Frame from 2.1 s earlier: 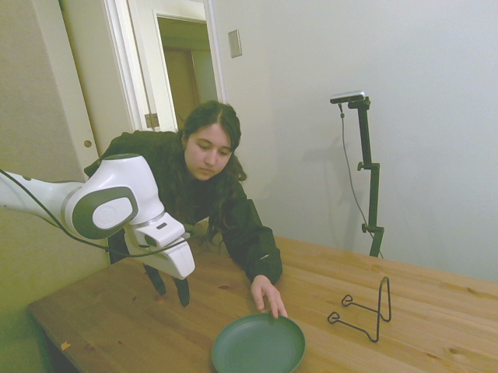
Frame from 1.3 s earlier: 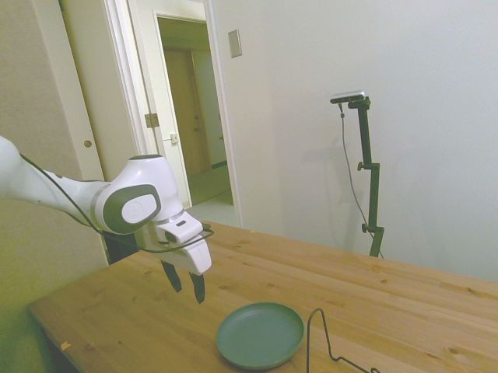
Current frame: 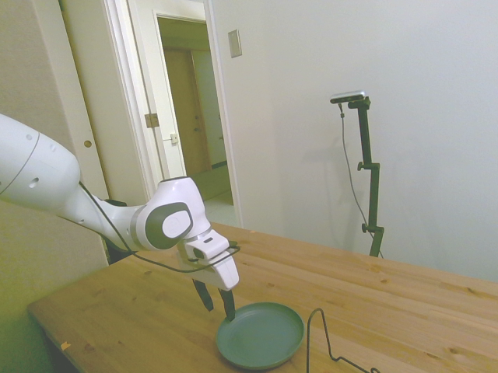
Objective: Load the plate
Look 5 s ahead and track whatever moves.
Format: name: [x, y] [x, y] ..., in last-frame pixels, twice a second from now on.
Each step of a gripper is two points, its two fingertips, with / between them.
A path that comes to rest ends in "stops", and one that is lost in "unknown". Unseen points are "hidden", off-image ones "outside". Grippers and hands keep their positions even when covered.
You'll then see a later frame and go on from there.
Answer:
green plate: [260, 336] [260, 336] [260, 335] [256, 333] [248, 326] [250, 332] [249, 330] [240, 316] [229, 302] [218, 290] [208, 278]
gripper: [230, 315]/[211, 306] [233, 318]/[214, 309] [234, 317]/[215, 309] [232, 317]/[218, 311] [227, 316]/[222, 314] [225, 312]/[225, 312] [222, 306]/[222, 306] [212, 287]/[212, 287] [195, 255]/[195, 255] [178, 231]/[178, 231] [180, 238]/[180, 238]

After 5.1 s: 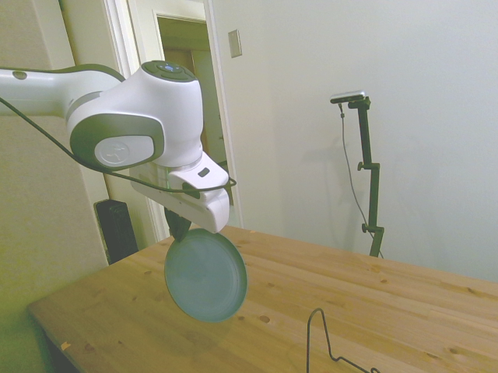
green plate: [205, 275] [209, 277] [231, 275] [257, 274] [285, 278] [321, 284] [323, 297] [325, 311] [327, 320] [330, 326] [334, 333]
gripper: [181, 238]/[181, 238] [179, 239]/[179, 239] [200, 227]/[200, 227] [229, 225]/[229, 225] [249, 224]/[249, 224] [289, 228]/[289, 228] [303, 238]/[303, 238] [300, 256]/[300, 256] [296, 269]/[296, 269] [300, 271]/[300, 271] [306, 280]/[306, 280]

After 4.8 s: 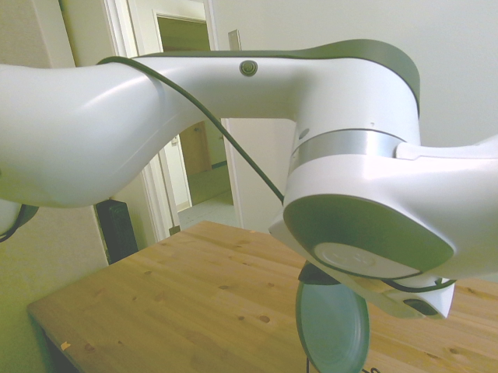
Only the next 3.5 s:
green plate: [332, 330] [337, 336] [334, 337] [333, 344] [334, 347] [337, 350] [338, 346] [339, 343]
gripper: [303, 276]/[303, 276] [309, 283]/[309, 283] [307, 285]/[307, 285] [308, 290]/[308, 290] [309, 294]/[309, 294] [311, 298]/[311, 298] [312, 301]/[310, 300] [315, 298]/[298, 287]

